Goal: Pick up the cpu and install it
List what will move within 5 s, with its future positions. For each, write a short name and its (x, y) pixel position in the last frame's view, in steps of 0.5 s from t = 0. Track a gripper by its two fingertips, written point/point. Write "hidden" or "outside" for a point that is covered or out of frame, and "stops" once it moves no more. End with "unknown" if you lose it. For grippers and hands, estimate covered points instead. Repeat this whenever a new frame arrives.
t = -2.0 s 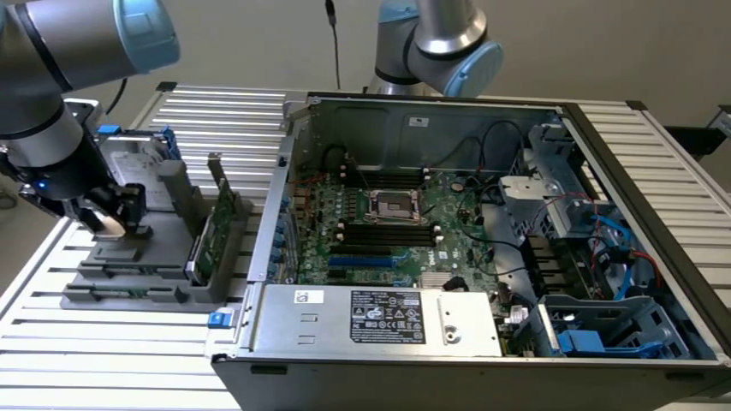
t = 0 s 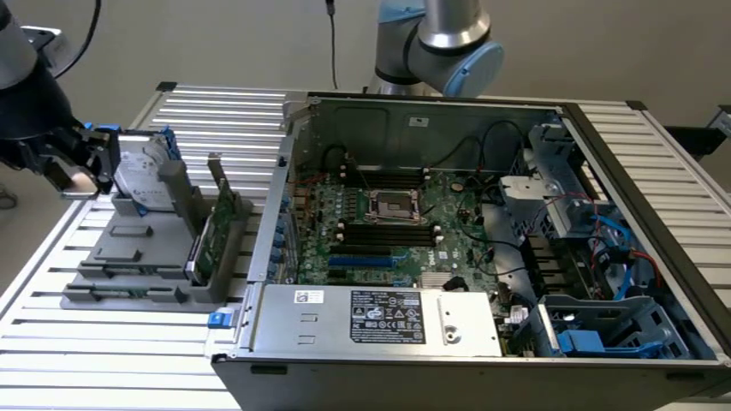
silver square CPU: (81, 186) (81, 175) (88, 165) (99, 155) (112, 147) (127, 139) (143, 132) (161, 126) (180, 120) (201, 115) (221, 112)
gripper: (107, 190)/(70, 188) (108, 179)/(70, 176) (116, 170)/(76, 167) (127, 162)/(87, 158) (140, 154)/(99, 150) (154, 146)/(113, 141) (170, 139)/(128, 134) (188, 134)/(146, 128) (207, 130)/(165, 124) (227, 125)/(184, 120) (247, 121)/(204, 115)

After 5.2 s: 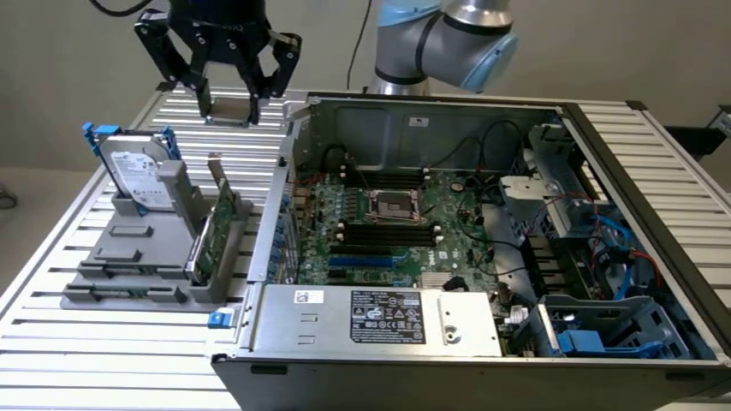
silver square CPU: (230, 111) (252, 108) (273, 107) (294, 106) (316, 106) (336, 107) (357, 108) (373, 112) (384, 115) (389, 122) (392, 124)
gripper: (254, 120)/(212, 114) (275, 117)/(233, 111) (295, 116)/(254, 110) (316, 116)/(274, 110) (336, 116)/(296, 110) (357, 116)/(316, 111) (377, 117)/(337, 111) (392, 120)/(354, 114) (401, 123)/(364, 118) (406, 130)/(370, 124) (408, 133)/(373, 127)

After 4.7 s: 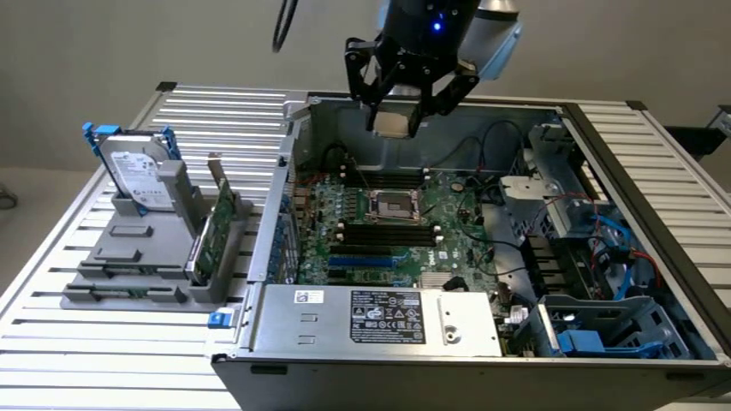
silver square CPU: (392, 124) (392, 123) (395, 124) (399, 125) (404, 127) (406, 130) (408, 132) (409, 135) (410, 138) (411, 140) (413, 143)
gripper: (408, 132)/(372, 127) (408, 131)/(373, 126) (410, 130)/(376, 125) (415, 132)/(382, 126) (420, 134)/(387, 128) (421, 137)/(389, 130) (422, 139)/(390, 132) (424, 142)/(392, 133) (425, 146)/(394, 135) (426, 149)/(396, 137) (427, 153)/(398, 139)

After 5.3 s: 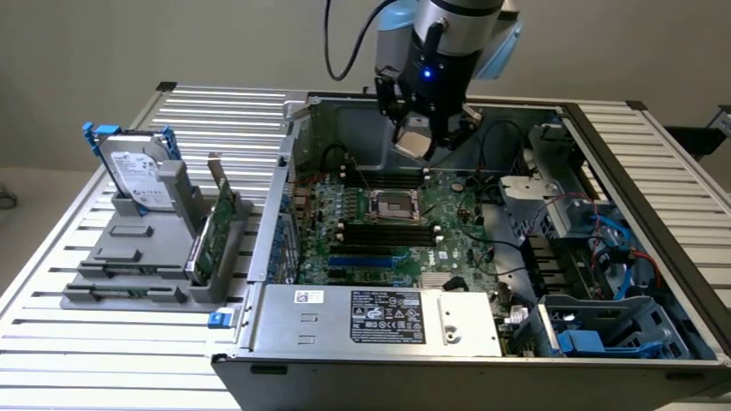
gripper: (428, 155)/(400, 141) (428, 159)/(402, 143) (430, 162)/(405, 145) (431, 164)/(408, 145) (433, 164)/(411, 145) (434, 165)/(415, 145) stops

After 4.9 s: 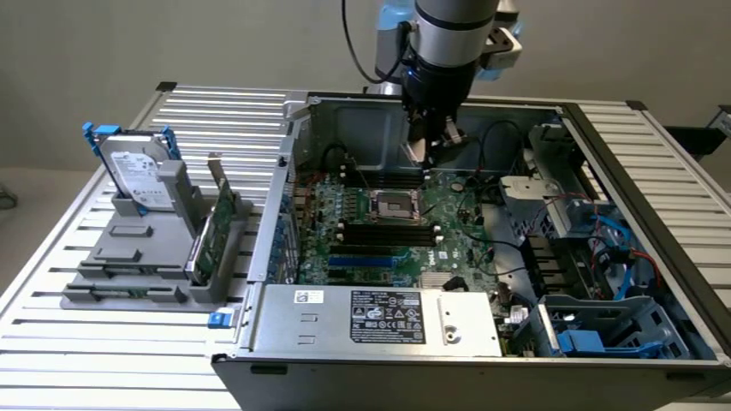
gripper: (429, 165)/(416, 141) (428, 165)/(416, 141) (426, 166)/(415, 142) (424, 166)/(415, 142) (423, 166)/(415, 141) (419, 165)/(411, 140) (416, 165)/(409, 140) stops

